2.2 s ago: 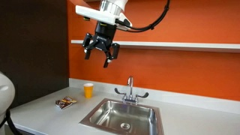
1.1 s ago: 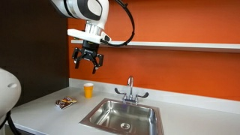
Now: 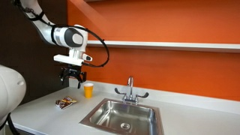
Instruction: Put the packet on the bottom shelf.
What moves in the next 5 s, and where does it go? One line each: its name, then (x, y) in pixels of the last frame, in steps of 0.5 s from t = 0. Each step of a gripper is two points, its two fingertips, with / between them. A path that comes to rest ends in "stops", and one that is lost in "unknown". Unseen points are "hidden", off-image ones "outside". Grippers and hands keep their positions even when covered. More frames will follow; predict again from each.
gripper: (79, 88)/(65, 85) (73, 92)/(58, 90) (74, 97)/(61, 96) (75, 100)/(62, 98) (71, 101)/(59, 100) (68, 101)/(55, 99) (68, 102)/(55, 101) (68, 103)/(56, 102) (69, 102)/(57, 101) (70, 102)/(58, 101) (69, 103)/(61, 102)

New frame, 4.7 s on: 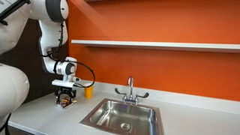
brown and yellow snack packet: (66, 103) (66, 102) (67, 101) (69, 99) (70, 95) (70, 90) (67, 79) (64, 61) (66, 48) (74, 38) (82, 28)
gripper: (70, 102)/(59, 101) (68, 103)/(63, 102) (68, 101)/(67, 100) (70, 99)/(69, 99) (71, 94)/(71, 94) (70, 91)/(70, 91) (68, 81)/(67, 81) (63, 62)/(63, 62) (64, 44)/(64, 44) (71, 30)/(70, 30) (82, 25)/(81, 25)

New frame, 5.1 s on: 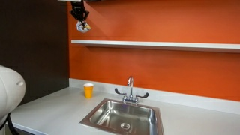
brown and yellow snack packet: (83, 27) (92, 32) (96, 35) (98, 36) stops
gripper: (83, 26)/(83, 26) (92, 32)/(92, 32) (96, 34)/(96, 34) (99, 37)/(99, 37) (101, 37)/(99, 37) (103, 35)/(95, 36) (105, 32)/(96, 33) (104, 29)/(95, 30) (101, 25)/(90, 26) (89, 27)/(77, 27) (85, 43)/(72, 42)

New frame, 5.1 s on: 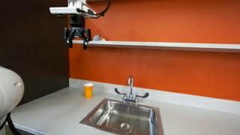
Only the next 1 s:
gripper: (86, 50)/(72, 48) (87, 68)/(73, 65) (86, 72)/(72, 69)

